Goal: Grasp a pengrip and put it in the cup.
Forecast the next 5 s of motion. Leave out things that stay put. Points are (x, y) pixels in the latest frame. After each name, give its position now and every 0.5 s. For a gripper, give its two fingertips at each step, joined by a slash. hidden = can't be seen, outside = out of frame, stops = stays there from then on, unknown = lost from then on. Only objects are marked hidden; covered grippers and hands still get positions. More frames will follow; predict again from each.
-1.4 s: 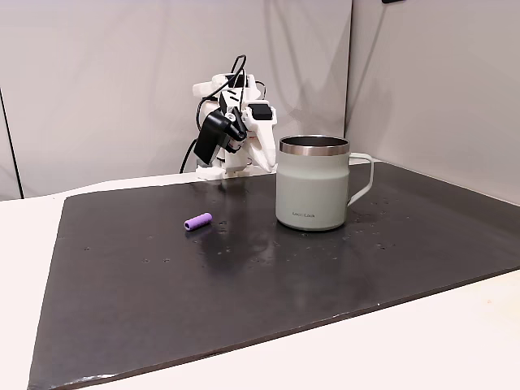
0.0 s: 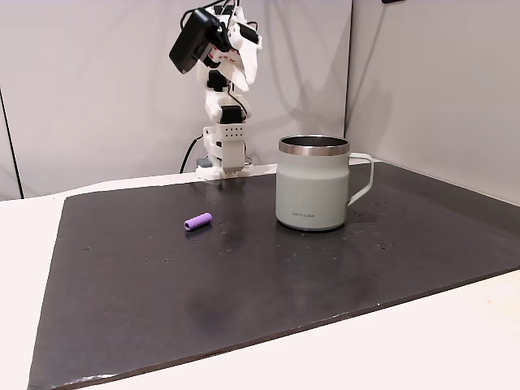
purple pen grip: (198, 222) (198, 222) (198, 222) (198, 222) (198, 222) (198, 222) (198, 221) (203, 200) (211, 166) (220, 132) (266, 127)
white robot gripper: (246, 91)/(250, 85) (200, 105)/(203, 102) (154, 119)/(156, 120) (133, 161)/(137, 164) (155, 185)/(164, 186) (178, 205)/(191, 211) (188, 218)/(198, 228) (196, 198)/(204, 207) (207, 165)/(213, 171) (217, 131)/(222, 136) (261, 127)/(268, 130)

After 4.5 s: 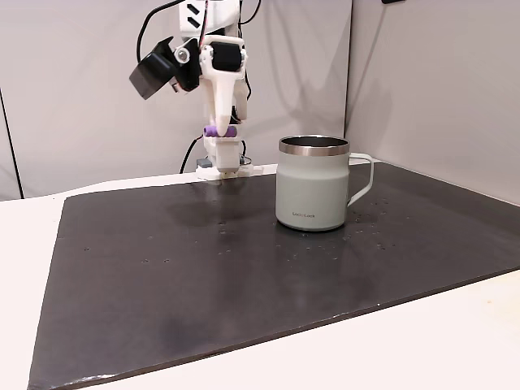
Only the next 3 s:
purple pen grip: (220, 132) (266, 127) (311, 122) (348, 119) hidden hidden hidden
white robot gripper: (217, 131)/(222, 136) (261, 127)/(268, 130) (305, 123)/(315, 125) (339, 120)/(351, 121) (329, 125)/(347, 123) (320, 130)/(343, 125) (313, 133)/(340, 127)

